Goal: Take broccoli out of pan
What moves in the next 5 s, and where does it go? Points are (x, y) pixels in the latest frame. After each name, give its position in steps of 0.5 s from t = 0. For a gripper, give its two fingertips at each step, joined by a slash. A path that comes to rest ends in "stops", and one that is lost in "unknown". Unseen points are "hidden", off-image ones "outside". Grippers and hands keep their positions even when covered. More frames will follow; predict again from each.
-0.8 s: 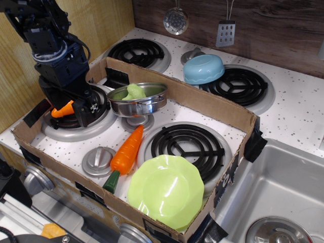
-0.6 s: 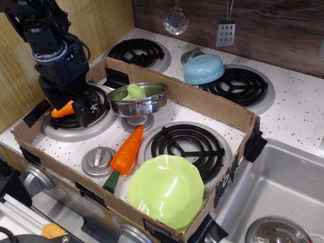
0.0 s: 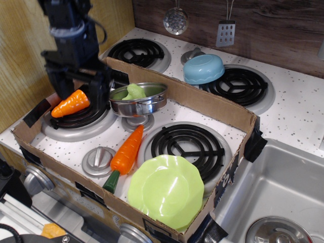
green toy broccoli: (134, 94) (134, 94) (134, 94) (134, 94) (134, 93) (135, 91) (135, 90) (127, 76) (106, 66) (82, 84) (65, 113)
silver metal pan: (138, 100) (138, 100) (138, 100) (138, 100) (137, 99) (137, 98) (134, 97) (129, 95) stops
black robot gripper: (65, 98)/(100, 108) (71, 79)/(111, 80) (92, 83)/(129, 83) (112, 88)/(148, 86) (117, 93)/(152, 92) (120, 97)/(152, 96) (125, 98)/(150, 96) (118, 86)/(140, 83) (97, 78)/(119, 75) (73, 97)/(96, 93) (56, 128)/(81, 121)

